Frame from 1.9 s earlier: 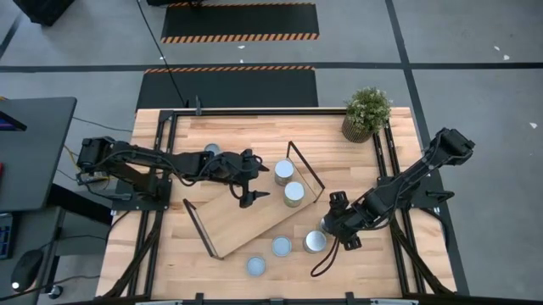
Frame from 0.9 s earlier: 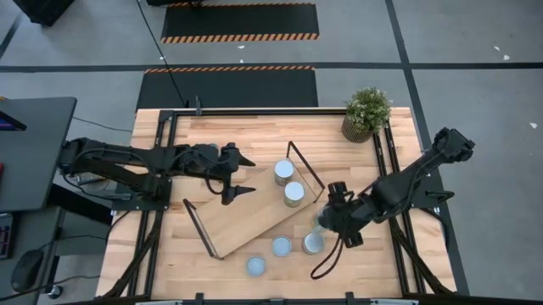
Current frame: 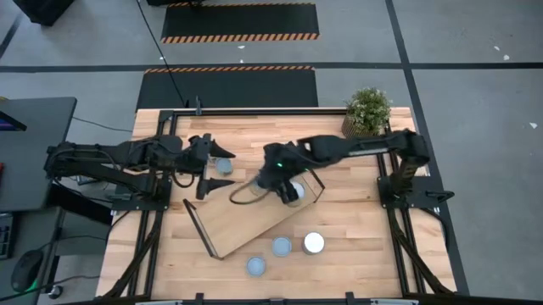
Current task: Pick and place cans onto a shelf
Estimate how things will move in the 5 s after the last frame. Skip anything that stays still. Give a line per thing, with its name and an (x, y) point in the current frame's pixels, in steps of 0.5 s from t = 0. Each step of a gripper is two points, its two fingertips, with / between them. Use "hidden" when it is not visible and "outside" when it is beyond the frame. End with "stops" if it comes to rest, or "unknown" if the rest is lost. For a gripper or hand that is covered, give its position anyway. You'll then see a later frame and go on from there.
robot's right gripper: (268, 192)/(261, 173) (264, 188)/(257, 172) (268, 189)/(262, 173) (270, 192)/(262, 173) (266, 195)/(258, 175) (266, 192)/(261, 173) (270, 192)/(264, 172) (269, 191)/(263, 170) (266, 212)/(256, 190) (290, 239)/(282, 216) (306, 247)/(304, 223)

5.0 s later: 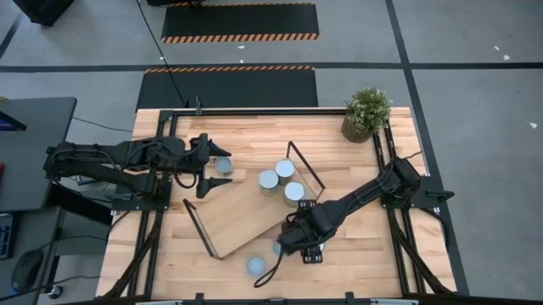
robot's right gripper: (306, 247)/(304, 223) (302, 249)/(308, 226) (311, 253)/(319, 232) (316, 250)/(319, 230) (300, 238)/(300, 216) (280, 231)/(277, 210) (277, 224)/(269, 205) (277, 223)/(269, 205) (276, 220)/(268, 199) (273, 218)/(265, 196) (267, 219)/(258, 198)

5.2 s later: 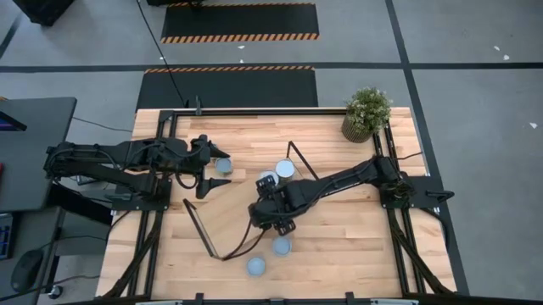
robot's left gripper: (230, 157)/(231, 181) (230, 157)/(231, 181) (234, 161)/(236, 184) (242, 170)/(246, 194) (246, 172)/(254, 195) (256, 175)/(265, 197) stops
robot's right gripper: (272, 216)/(263, 195) (280, 212)/(270, 194) (284, 210)/(278, 189) (286, 214)/(283, 193) (284, 215)/(282, 195) (283, 215)/(282, 195) (282, 210)/(281, 190) (282, 207)/(281, 188) (282, 205)/(281, 186) (279, 214)/(278, 193) (279, 210)/(278, 190)

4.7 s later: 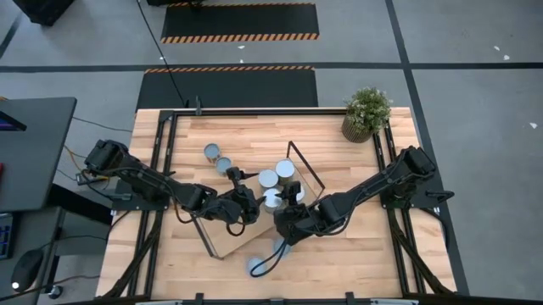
robot's left gripper: (258, 174)/(266, 197) (259, 177)/(266, 200) (260, 178)/(267, 201) (255, 183)/(259, 206) (257, 184)/(262, 206) (259, 183)/(265, 205) (261, 183)/(266, 205) (248, 182)/(253, 204) (238, 176)/(244, 199) (224, 159)/(230, 181) (210, 145)/(213, 166)
robot's right gripper: (277, 215)/(276, 195) (280, 209)/(279, 189) (282, 208)/(282, 188) (289, 212)/(288, 193) (300, 206)/(299, 188) (300, 201)/(301, 182) (301, 202)/(303, 182) (294, 224)/(293, 202) (285, 243)/(280, 220) (284, 241)/(280, 218) (286, 238)/(281, 216)

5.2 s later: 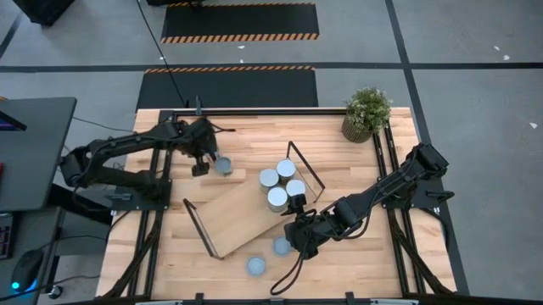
small orange-label can: (212, 153) (212, 153) (212, 153) (220, 166) (228, 179) (238, 193) (250, 216) (255, 213) (257, 214) stops
robot's left gripper: (207, 147)/(209, 166) (202, 144)/(208, 162) (208, 145)/(215, 162) (211, 146)/(217, 160) (225, 141)/(229, 154) (238, 188)/(235, 203) (255, 207)/(252, 224) (259, 204)/(257, 223) (260, 200)/(256, 222) (259, 200)/(256, 223) (254, 197)/(251, 219)

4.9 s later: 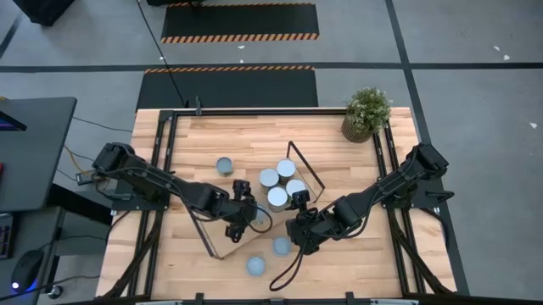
small green-label can: (224, 167) hidden hidden hidden hidden (208, 172) (205, 171) (203, 171) (201, 170) hidden hidden
robot's left gripper: (253, 198)/(250, 220) (249, 192)/(247, 214) (231, 170)/(233, 190) (233, 157)/(236, 176) (225, 159)/(227, 178) (217, 158)/(220, 177) (207, 160)/(208, 179) (206, 158)/(204, 177) (201, 158)/(199, 177) (206, 161)/(205, 177) (214, 153)/(214, 168)

